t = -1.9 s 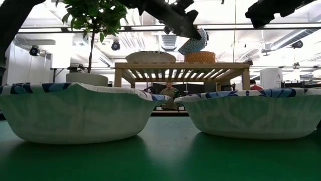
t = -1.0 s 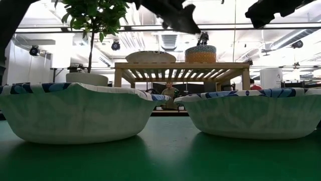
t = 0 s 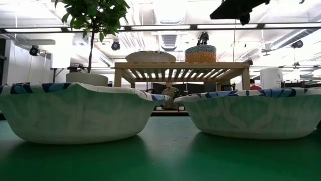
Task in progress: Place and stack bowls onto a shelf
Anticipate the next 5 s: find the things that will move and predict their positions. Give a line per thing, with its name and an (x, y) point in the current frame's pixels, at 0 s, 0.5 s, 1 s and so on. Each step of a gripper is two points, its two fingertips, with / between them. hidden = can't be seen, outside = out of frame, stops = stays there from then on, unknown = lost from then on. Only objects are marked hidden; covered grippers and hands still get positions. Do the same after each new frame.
blue-rimmed white paper bowl: (78, 113) (78, 113) (78, 113) (78, 113) (78, 113) (79, 111) (80, 110) (109, 75) (147, 30) (152, 30) (151, 32)
robot's left gripper: outside outside outside outside (113, 43)/(113, 37) (102, 96)/(100, 97) (99, 109)/(98, 111) (112, 69)/(112, 69) (130, 27)/(130, 27) (133, 29)/(133, 29) (131, 32)/(131, 32)
robot's right gripper: (212, 16)/(212, 16) (210, 41)/(210, 41) (211, 42)/(211, 42) (212, 18)/(212, 18) outside (237, 21)/(237, 21) (237, 23)/(237, 23) (237, 25)/(237, 25) (238, 21)/(238, 21) (242, 15)/(242, 15) (242, 15)/(242, 15)

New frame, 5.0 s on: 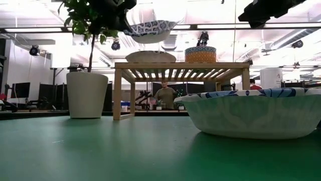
blue-rimmed white paper bowl: (151, 32) (152, 34) (152, 36) (153, 38) (151, 43) (149, 47) (148, 51) (149, 52) stops
robot's left gripper: (131, 32)/(131, 32) (132, 37)/(133, 36) (132, 37)/(133, 36) (132, 37)/(133, 36) (131, 38)/(133, 36) (128, 39)/(136, 34) (128, 31)/(136, 24) (129, 34)/(134, 31) (133, 47)/(133, 46) (133, 47)/(134, 47) (134, 50)/(135, 49)

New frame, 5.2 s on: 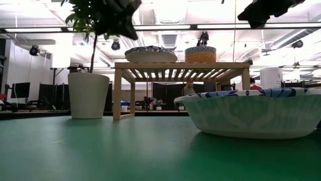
red patterned bowl: hidden hidden hidden hidden hidden hidden hidden (232, 61) (201, 19) (202, 28) (203, 36)
robot's left gripper: (137, 39)/(137, 39) (135, 2)/(135, 2) outside (120, 13)/(120, 13) (117, 23)/(117, 23) (115, 27)/(116, 27) stops
robot's right gripper: (241, 14)/(241, 14) (234, 14)/(234, 14) (236, 36)/(236, 36) (252, 58)/(252, 58) (253, 75)/(254, 76) (253, 94)/(255, 94) (256, 99)/(256, 98) (241, 50)/(241, 51) outside (205, 23)/(205, 23) (206, 33)/(206, 33)

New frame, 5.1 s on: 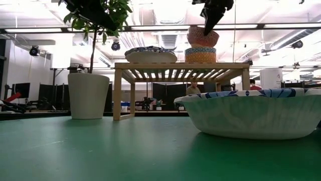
blue-rimmed white paper bowl: (253, 113) (253, 113) (253, 113) (253, 113) (253, 113) (253, 113) (253, 113) (258, 113) (271, 114) (271, 114) (262, 113)
red patterned bowl: (203, 38) (202, 41) (201, 45) stops
robot's left gripper: (115, 28)/(115, 28) (115, 29)/(115, 29) (115, 29)/(115, 29) (115, 29)/(115, 29) (115, 32)/(115, 31) (136, 37)/(137, 37) (165, 51)/(171, 47) (191, 97)/(198, 95) (200, 97)/(206, 94) (202, 97)/(212, 89) (210, 118)/(216, 114)
robot's right gripper: (206, 33)/(206, 34) (205, 45)/(205, 45) (205, 46)/(205, 46) (205, 36)/(204, 37) (211, 8)/(209, 13) outside outside/(236, 6) outside/(243, 3) outside/(241, 5) outside/(240, 5) outside/(239, 6)

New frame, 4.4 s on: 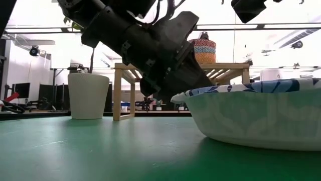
blue-rimmed white paper bowl: (273, 114) (264, 114) (245, 96) (202, 51) (165, 28) (153, 32) (153, 39) (154, 45) (154, 50) stops
robot's left gripper: (203, 96)/(212, 89) (206, 121)/(213, 117) (210, 85)/(210, 85) (174, 20)/(174, 20) (149, 23)/(149, 23) (136, 30)/(136, 30) (138, 37)/(141, 35) (139, 35)/(145, 30) (135, 28)/(141, 25) (138, 30)/(138, 27) (140, 45)/(140, 45)
robot's right gripper: outside/(241, 5) outside/(239, 6) outside/(239, 7) outside/(238, 5) outside/(237, 3) outside/(236, 0) outside/(236, 0) outside/(235, 2) outside/(234, 2) outside/(233, 2) outside/(230, 5)

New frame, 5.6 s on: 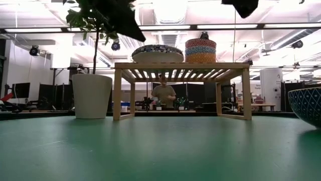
dark blue patterned bowl: (319, 108) (319, 108) (319, 108) (315, 106) (287, 91) (240, 41) (202, 5) (203, 25) (202, 35) (201, 38) (201, 40)
robot's left gripper: (144, 40)/(144, 40) (145, 9)/(145, 9) (143, 18)/(143, 18) (145, 15)/(145, 15) (145, 17)/(145, 17) (144, 18)/(144, 18) (144, 18)/(144, 18) (144, 19)/(144, 19) stops
robot's right gripper: outside (260, 8)/(257, 19) (315, 61)/(314, 66) (312, 98)/(311, 98) (292, 68)/(292, 69) outside outside (199, 23)/(199, 23) (201, 30)/(201, 30) (200, 30)/(201, 31) (198, 18)/(199, 20)

